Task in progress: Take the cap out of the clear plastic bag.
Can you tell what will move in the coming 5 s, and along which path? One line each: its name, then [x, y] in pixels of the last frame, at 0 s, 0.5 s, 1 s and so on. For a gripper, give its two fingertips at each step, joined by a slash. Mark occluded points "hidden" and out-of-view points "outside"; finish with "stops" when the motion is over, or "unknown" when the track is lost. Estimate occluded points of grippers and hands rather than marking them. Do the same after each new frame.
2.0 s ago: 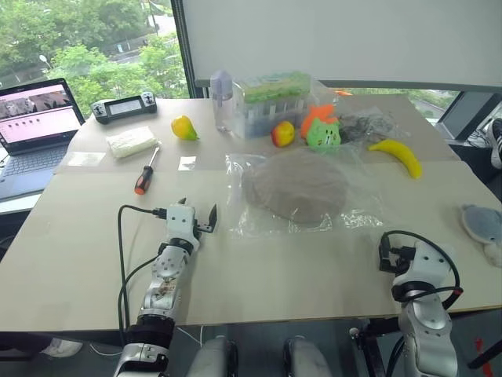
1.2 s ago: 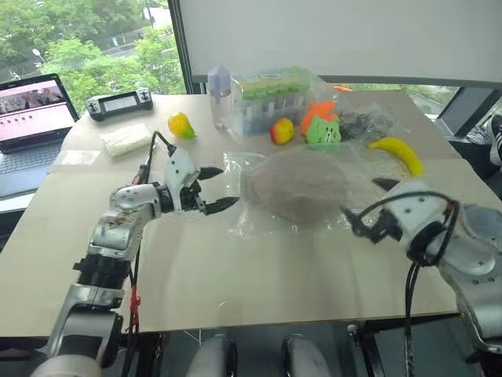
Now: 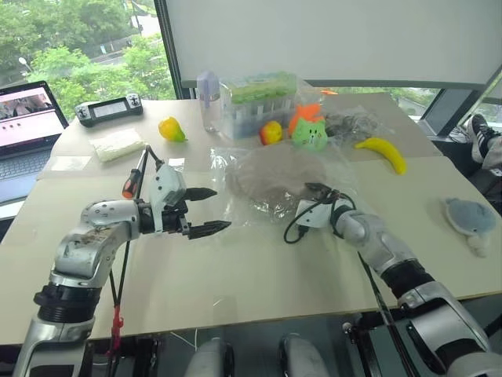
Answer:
beige cap: [278, 179] [241, 233] [278, 173] [271, 170] [276, 172] [269, 171] [262, 190] [254, 208] [254, 213] [262, 214] [267, 214]
clear plastic bag: [282, 183] [231, 243] [285, 170] [275, 173] [275, 176] [268, 177] [260, 195] [251, 213] [254, 219] [262, 220] [266, 220]
red and yellow mango: [271, 133] [275, 130] [271, 128] [270, 128] [270, 129] [264, 128] [267, 128] [270, 128] [272, 129] [280, 131] [286, 131]
left gripper: [217, 192]/[231, 223] [201, 182]/[220, 207] [210, 185]/[228, 210] [211, 188]/[228, 212] [213, 187]/[229, 212] [217, 185]/[233, 210] [217, 185]/[234, 209] [217, 185]/[235, 208] [225, 185]/[241, 209] [228, 188]/[237, 217] [231, 195]/[239, 224]
right gripper: [302, 193]/[304, 185] [277, 232]/[276, 229] [315, 176]/[315, 173] [300, 174]/[300, 172] [314, 191]/[310, 166] [307, 181]/[307, 177] [302, 176]/[301, 172] [297, 170]/[295, 167] [377, 190]/[384, 169] [304, 244]/[314, 207] [266, 272]/[281, 240]

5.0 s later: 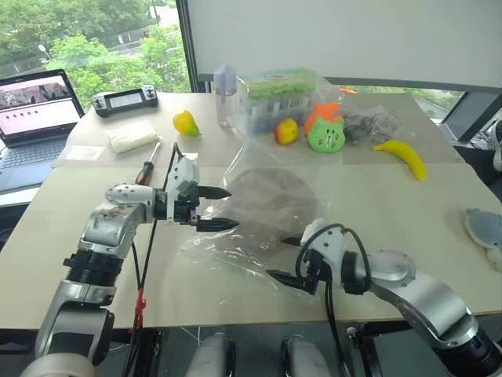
beige cap: [267, 214] [266, 214] [266, 214] [265, 204] [264, 190] [263, 175] [258, 168] [254, 173] [254, 176] [260, 175] [271, 172]
clear plastic bag: [266, 220] [265, 220] [264, 215] [263, 205] [261, 193] [260, 180] [253, 173] [247, 170] [247, 178] [253, 181] [265, 181]
red and yellow mango: [286, 131] [285, 131] [285, 131] [283, 131] [281, 129] [279, 125] [274, 124] [277, 130] [275, 130] [277, 128] [284, 125]
left gripper: [231, 195]/[239, 224] [230, 199]/[238, 229] [234, 199]/[241, 228] [235, 200]/[242, 228] [235, 204]/[244, 231] [238, 208]/[247, 235] [242, 221]/[250, 247] [217, 185]/[212, 192] [218, 190]/[209, 207] [240, 201]/[233, 217] [280, 205]/[275, 217]
right gripper: [266, 272]/[281, 240] [253, 295]/[265, 259] [256, 276]/[272, 244] [267, 247]/[278, 229] [264, 206]/[272, 198] [262, 166]/[267, 161] [256, 138]/[258, 135] [237, 168]/[238, 163] [239, 177]/[241, 174] [237, 177]/[239, 173] [233, 174]/[236, 170]

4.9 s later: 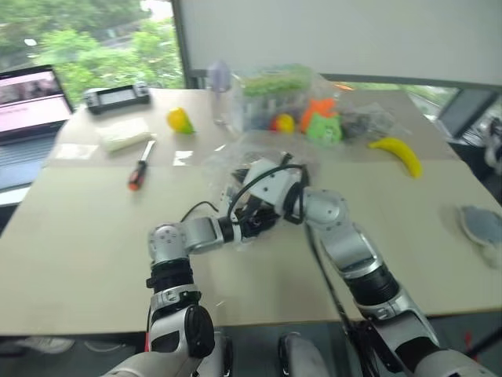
beige cap: [271, 173] [271, 169] [270, 169] [267, 169] [269, 169] [272, 168] [273, 168] [265, 172] [250, 181] [227, 196] [232, 189]
clear plastic bag: [265, 181] [267, 181] [265, 180] [261, 180] [262, 179] [265, 179] [267, 179] [264, 178] [258, 181] [246, 180] [251, 174]
red and yellow mango: [282, 125] [289, 123] [288, 123] [286, 124] [289, 125] [292, 125] [294, 126] [292, 126] [287, 127] [280, 128] [282, 126]
left gripper: [282, 208]/[276, 221] [273, 192]/[271, 204] [276, 194]/[274, 205] [251, 198]/[248, 206] [255, 192]/[256, 201] [260, 186]/[264, 196] [260, 186]/[264, 193] [249, 194]/[251, 198] [234, 200]/[236, 204] [205, 223]/[205, 226] [213, 211]/[212, 214]
right gripper: [231, 174]/[234, 170] [241, 174]/[243, 170] [244, 174]/[246, 170] [243, 175]/[245, 171] [242, 178]/[245, 174] [242, 179]/[245, 175] [243, 179]/[245, 175] [244, 180]/[246, 176] [240, 187]/[243, 183] [235, 189]/[237, 185] [239, 187]/[241, 183]

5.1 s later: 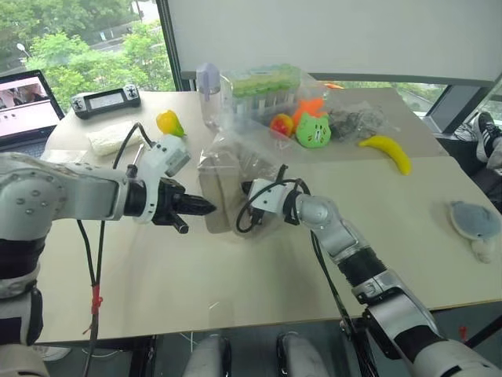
beige cap: [235, 187] [223, 179] [229, 122] [226, 71] [209, 181] [208, 221] [251, 208] [246, 207] [240, 206] [242, 206] [245, 204]
clear plastic bag: [253, 173] [256, 169] [267, 149] [259, 137] [242, 170] [239, 178] [274, 173] stops
left gripper: [217, 207]/[216, 210] [200, 164]/[199, 167] [222, 65]/[221, 68] [204, 0]/[204, 1] outside [191, 10]/[190, 15] [214, 109]/[212, 115] [203, 183]/[201, 189] [167, 210]/[165, 223] [203, 213]/[201, 219] [215, 210]/[213, 213]
right gripper: [240, 186]/[242, 182] [237, 188]/[238, 184] [252, 167]/[254, 163] [253, 150]/[255, 146] [248, 183]/[250, 179] [253, 192]/[256, 189] [290, 175]/[292, 172] [285, 174]/[287, 171] [279, 176]/[281, 173] stops

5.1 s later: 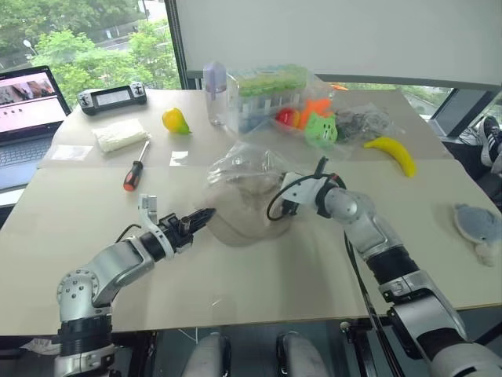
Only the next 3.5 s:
beige cap: [246, 203] [242, 157] [240, 79] [219, 68] [186, 132] [172, 159] [180, 159] [184, 158]
clear plastic bag: [271, 173] [262, 176] [260, 178] [259, 180] [262, 179] [266, 179] [269, 180] [275, 181]
red and yellow mango: [289, 119] [284, 121] [281, 124] [279, 125] [284, 124] [285, 124] [287, 124] [293, 125]
left gripper: [216, 209]/[214, 212] [205, 154]/[204, 157] [181, 67]/[180, 71] [182, 63]/[182, 67] [168, 143]/[168, 147] [170, 185]/[181, 194] [199, 159]/[225, 176] [174, 153]/[206, 159]
right gripper: [280, 176]/[282, 173] [271, 181]/[273, 178] [269, 183]/[271, 179] [267, 185]/[270, 181] [270, 186]/[273, 181] [277, 193]/[290, 178] [277, 215]/[290, 181] [387, 158]/[434, 145]

